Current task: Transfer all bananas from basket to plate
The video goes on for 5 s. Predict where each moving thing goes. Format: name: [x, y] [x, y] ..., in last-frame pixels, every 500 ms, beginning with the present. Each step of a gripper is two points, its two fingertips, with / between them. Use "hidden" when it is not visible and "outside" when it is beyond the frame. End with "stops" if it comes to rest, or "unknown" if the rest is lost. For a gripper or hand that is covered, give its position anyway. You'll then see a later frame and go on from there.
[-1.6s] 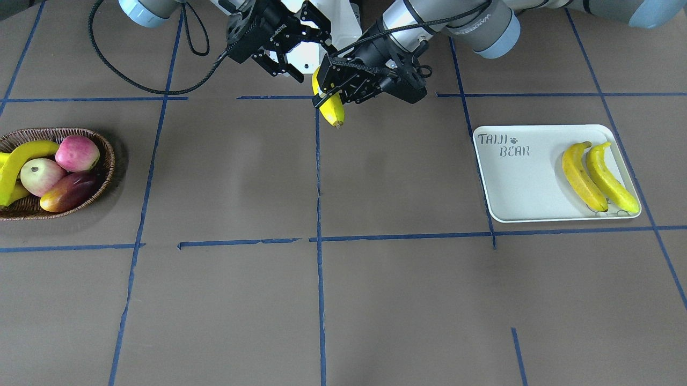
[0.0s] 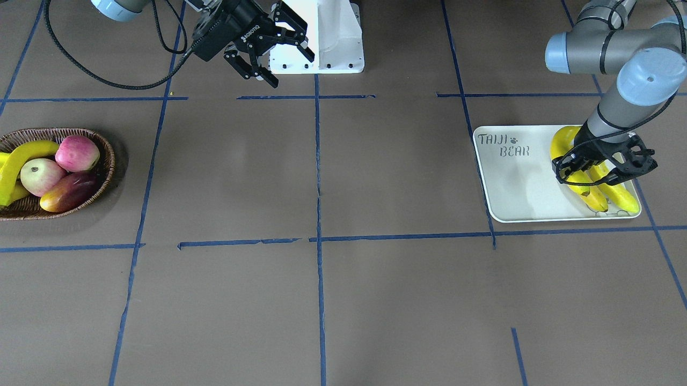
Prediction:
yellow banana: [569, 159] [558, 163] [547, 167] stops
robot's left gripper: [572, 176]/[559, 180] [559, 173]/[546, 178] [560, 171]/[532, 179] [549, 161]/[512, 168] [492, 145]/[454, 153] [458, 136]/[421, 143] stops
robot's right gripper: [311, 59]/[278, 83] [311, 58]/[278, 82] [310, 60]/[277, 83] [264, 84]/[231, 103] [157, 114]/[121, 126] [60, 114]/[25, 121] [20, 133]/outside [15, 143]/outside [27, 145]/[2, 139] [39, 148]/[15, 141] [39, 153]/[13, 146]

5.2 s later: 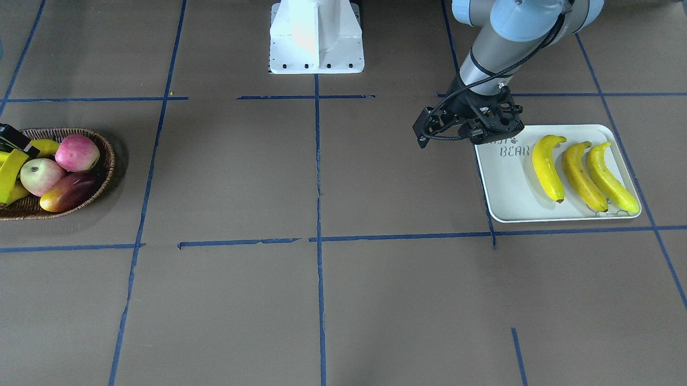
yellow banana: [18, 165] [15, 154] [11, 143] [24, 135] [115, 138] [206, 142] [268, 129] [298, 113] [313, 104] [321, 99] [323, 97]
robot's left gripper: [459, 137]/[422, 144] [459, 137]/[422, 145] [458, 137]/[421, 145] [457, 135]/[420, 142] [445, 133]/[408, 137] [420, 127]/[385, 124] [412, 124]/[378, 118] [386, 122]/[353, 108] [366, 114]/[333, 97] [346, 112]/[312, 94] [339, 112]/[310, 98]
robot's right gripper: [39, 154]/[16, 147] [37, 153]/[26, 150] [22, 146]/[11, 144] [0, 138]/outside [97, 146]/[83, 151] [214, 137]/[198, 141] [283, 110]/[265, 112] [308, 93]/[290, 96] [320, 85]/[302, 88] [326, 79]/[308, 83] [327, 79]/[309, 82]

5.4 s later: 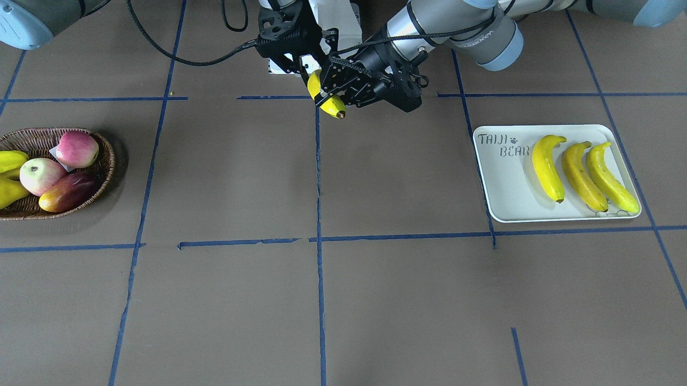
yellow banana: [325, 95] [337, 112] [350, 129] [416, 150] [479, 153] [529, 157] [524, 170] [522, 176] stops
robot's left gripper: [329, 110]/[316, 103] [331, 112]/[318, 106] [357, 144]/[344, 141] [426, 168]/[414, 169] [514, 173]/[503, 175] [540, 170]/[529, 173] [534, 172]/[517, 176] [540, 170]/[508, 176] [595, 171]/[559, 175] outside/[661, 166] outside
robot's right gripper: [327, 78]/[309, 82] [340, 67]/[302, 78] [334, 49]/[294, 64] [312, 38]/[272, 56] [259, 78]/[213, 91] [232, 96]/[183, 106] [229, 99]/[180, 108] [215, 106]/[166, 115] [159, 136]/[107, 145] [59, 156]/[4, 169] outside

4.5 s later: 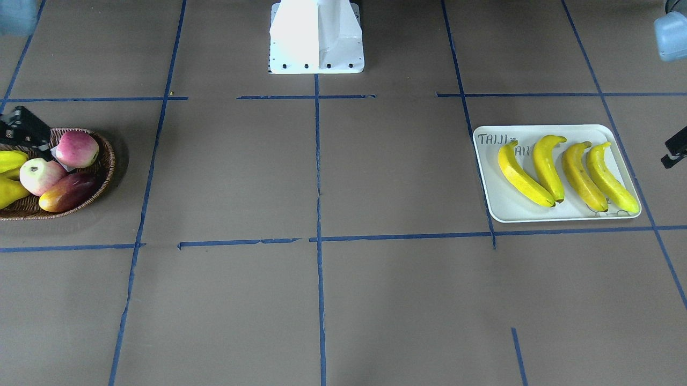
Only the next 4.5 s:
robot's left gripper: outside/[664, 165] outside outside outside outside stops
robot's right gripper: [54, 157]/outside outside outside outside outside outside outside outside stops

